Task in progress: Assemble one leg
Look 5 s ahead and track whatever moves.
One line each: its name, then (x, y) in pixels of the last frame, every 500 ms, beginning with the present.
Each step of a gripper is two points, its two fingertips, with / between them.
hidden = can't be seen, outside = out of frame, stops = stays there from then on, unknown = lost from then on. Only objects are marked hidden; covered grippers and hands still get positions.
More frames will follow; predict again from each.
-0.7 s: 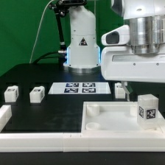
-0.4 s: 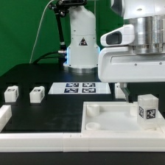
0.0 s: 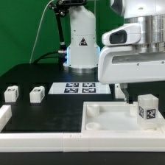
gripper: (133, 103)/outside (142, 103)/(156, 102) (142, 102)/(155, 104) (146, 101)/(155, 105) (143, 99)/(162, 106) (136, 102)/outside (132, 105)/(164, 103) (139, 104)/(158, 103) (141, 103)/(155, 105) (143, 102)/(153, 105) (146, 101)/(152, 105)

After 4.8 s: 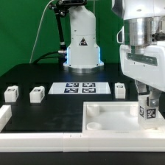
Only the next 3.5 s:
white table leg with tags: (148, 113) (148, 113) (149, 113) (149, 113) (149, 113) (147, 113) (138, 112) (128, 112)
white square tabletop: (123, 120) (123, 120) (122, 120) (122, 120) (123, 119) (121, 119) (114, 117) (108, 116)
gripper: (145, 101)/(152, 105) (143, 100)/(157, 107) (137, 100)/outside (136, 102)/outside (140, 103)/(161, 103) (143, 103)/(157, 104) (126, 100)/(138, 104) (117, 99)/(132, 106)

